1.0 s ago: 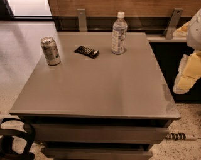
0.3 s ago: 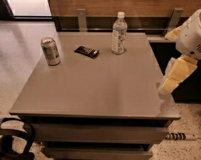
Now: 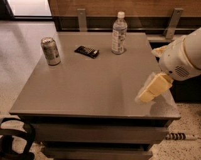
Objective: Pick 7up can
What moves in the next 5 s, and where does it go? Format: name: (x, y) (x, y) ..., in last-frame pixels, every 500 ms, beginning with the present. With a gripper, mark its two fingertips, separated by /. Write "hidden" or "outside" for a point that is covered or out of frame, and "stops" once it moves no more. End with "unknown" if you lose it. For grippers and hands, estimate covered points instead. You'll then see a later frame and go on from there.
robot gripper: (138, 101)/(152, 52) (120, 102)/(138, 60) (109, 92)/(131, 52) (102, 83)/(122, 43) (92, 83)/(115, 46) (79, 80)/(103, 47) (66, 74)/(90, 44) (57, 70)/(81, 43) (49, 66)/(73, 42) (43, 62)/(66, 39) (40, 59)/(61, 38)

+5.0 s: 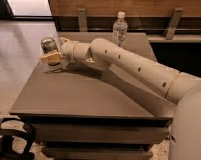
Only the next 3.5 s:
silver-green 7up can: (51, 51) (50, 51) (49, 52) (48, 51) (46, 46) (44, 41) (43, 35) (43, 30)
robot gripper: (40, 59)/(61, 38) (42, 53)/(52, 43) (41, 53)/(51, 43) (40, 52)/(50, 42) (38, 47)/(48, 37) (36, 43)/(47, 33) (35, 37)/(46, 26) (34, 32)/(46, 21)

